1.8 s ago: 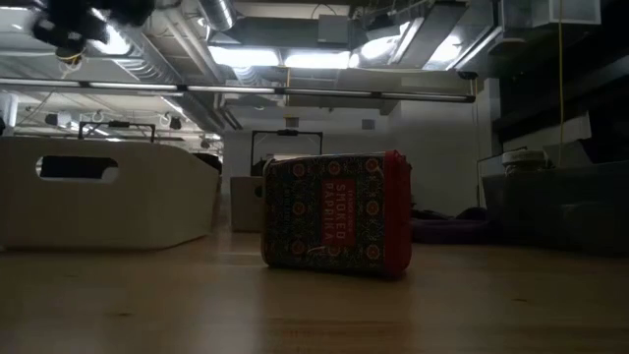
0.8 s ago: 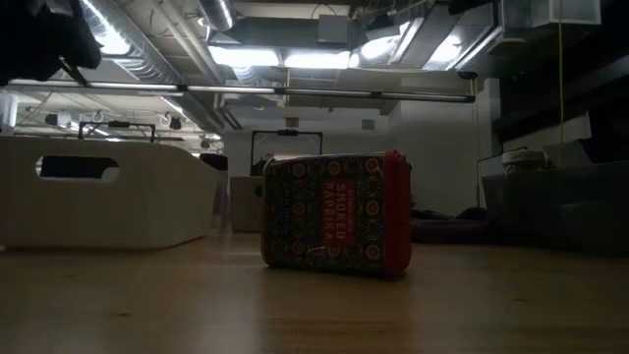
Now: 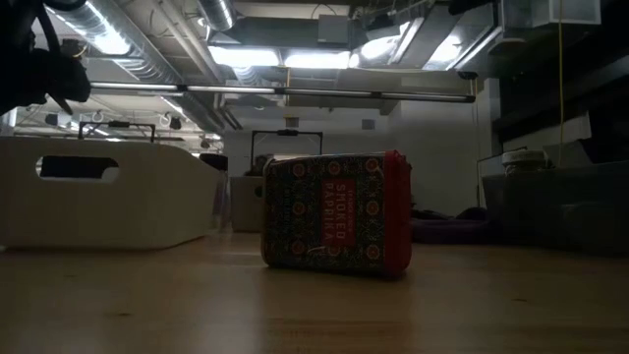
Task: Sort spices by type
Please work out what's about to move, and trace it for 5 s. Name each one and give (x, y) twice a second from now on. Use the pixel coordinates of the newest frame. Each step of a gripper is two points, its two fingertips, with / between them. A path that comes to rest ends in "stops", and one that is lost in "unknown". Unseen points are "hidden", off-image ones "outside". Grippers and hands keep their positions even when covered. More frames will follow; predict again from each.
robot's left gripper: outside outside outside outside outside outside outside outside outside/(3, 131) outside/(45, 113) (57, 111)/(96, 96)

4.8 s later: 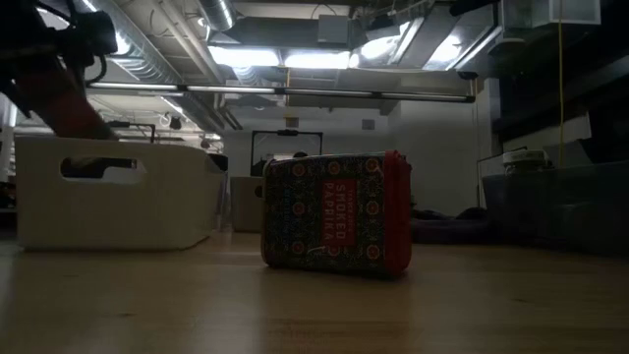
small red spice tin: (71, 112) (108, 97) (126, 76) (119, 50) (126, 57) (130, 101) (123, 136) hidden hidden hidden hidden
robot's left gripper: (36, 115)/(82, 103) (80, 113)/(110, 95) (110, 70)/(128, 49) (93, 41)/(117, 26) (105, 45)/(133, 36) (122, 89)/(148, 88) (123, 121)/(145, 125) (110, 151)/(131, 156) (110, 170)/(135, 175) (107, 168)/(131, 173) (124, 135)/(148, 136)
robot's right gripper: outside/(458, 8) outside/(458, 8) outside/(458, 8) outside/(458, 8) outside/(458, 8) outside/(459, 10) outside/(463, 14) outside/(471, 1) outside outside outside

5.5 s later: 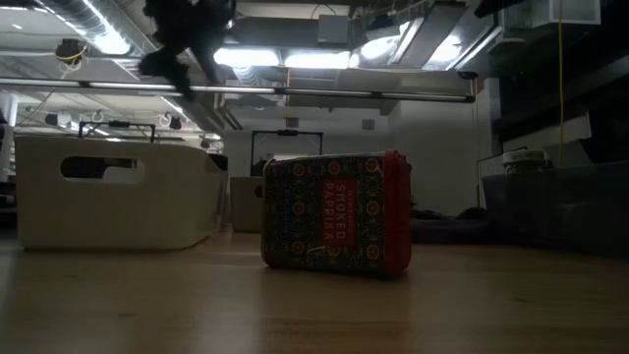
patterned smoked paprika tin: (336, 212) (336, 212) (336, 212) (336, 212) (336, 212) (336, 212) (339, 209) (395, 135) (445, 68) (465, 35) (469, 16)
robot's left gripper: (191, 103)/(210, 89) (285, 40)/(285, 4) (328, 111)/(313, 79) (336, 138)/(318, 113) (332, 173)/(312, 155) (332, 197)/(312, 186) (328, 207)/(316, 200) (391, 129)/(399, 106) (424, 78)/(433, 54) (438, 51)/(447, 24) (450, 16)/outside
robot's right gripper: outside/(485, 9) (488, 12)/(471, 33) (478, 16)/(463, 37) (463, 29)/(450, 48) (453, 33)/(441, 51) (456, 30)/(443, 50) (467, 15)/(454, 50) outside/(455, 36) (484, 17)/(466, 53) (536, 4)/(502, 47) outside/(560, 30)

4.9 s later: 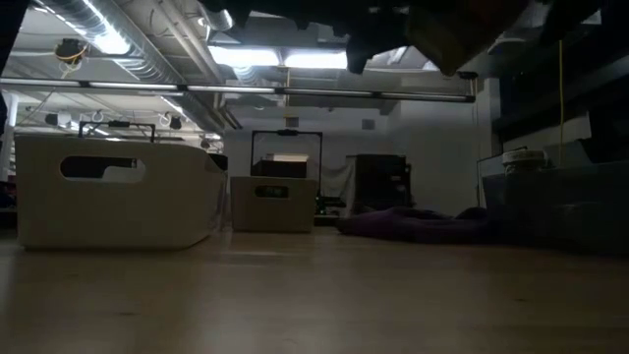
patterned smoked paprika tin: (469, 16) hidden hidden hidden hidden hidden hidden hidden (541, 6) (508, 40) (483, 34)
robot's left gripper: (446, 29)/outside outside outside outside outside outside outside outside (444, 25)/outside (446, 28)/outside (437, 50)/(446, 11)
robot's right gripper: (584, 5)/(552, 41) outside outside outside outside outside outside outside outside/(562, 6) (531, 32)/(520, 57) (496, 24)/(487, 50)

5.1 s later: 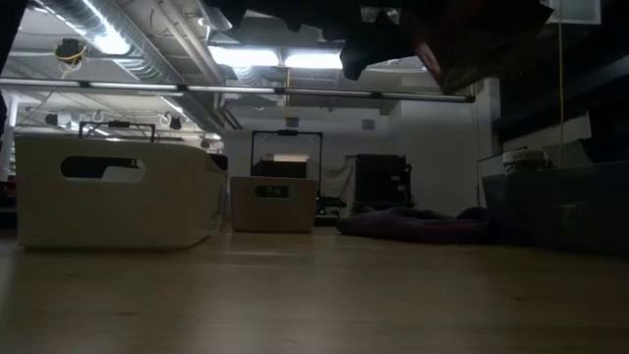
patterned smoked paprika tin: (479, 31) (470, 29) (388, 47) (243, 69) (141, 118) (105, 157) (96, 179) (94, 183) stops
robot's left gripper: (437, 48)/(446, 9) (438, 44)/(445, 13) (379, 47)/(385, 23) (244, 70)/(249, 62) (134, 101)/(147, 99) (94, 157)/(112, 160) (96, 188)/(116, 190) (87, 192)/(112, 194) (101, 179)/(125, 179) (96, 177)/(117, 180) (84, 188)/(105, 192)
robot's right gripper: (489, 18)/(481, 45) (482, 10)/(472, 40) outside/(477, 29) outside outside stops

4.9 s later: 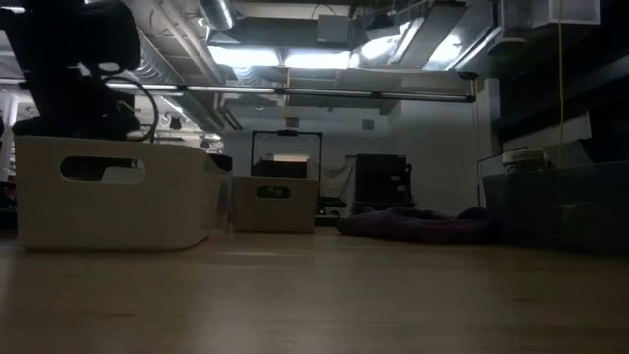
robot's left gripper: (91, 183)/(112, 187) (90, 182)/(112, 184) (91, 180)/(111, 182) (78, 182)/(100, 185) (81, 182)/(105, 183) (84, 178)/(110, 178) (88, 172)/(115, 169) (92, 162)/(117, 152) (125, 103)/(144, 63) (154, 15)/outside outside

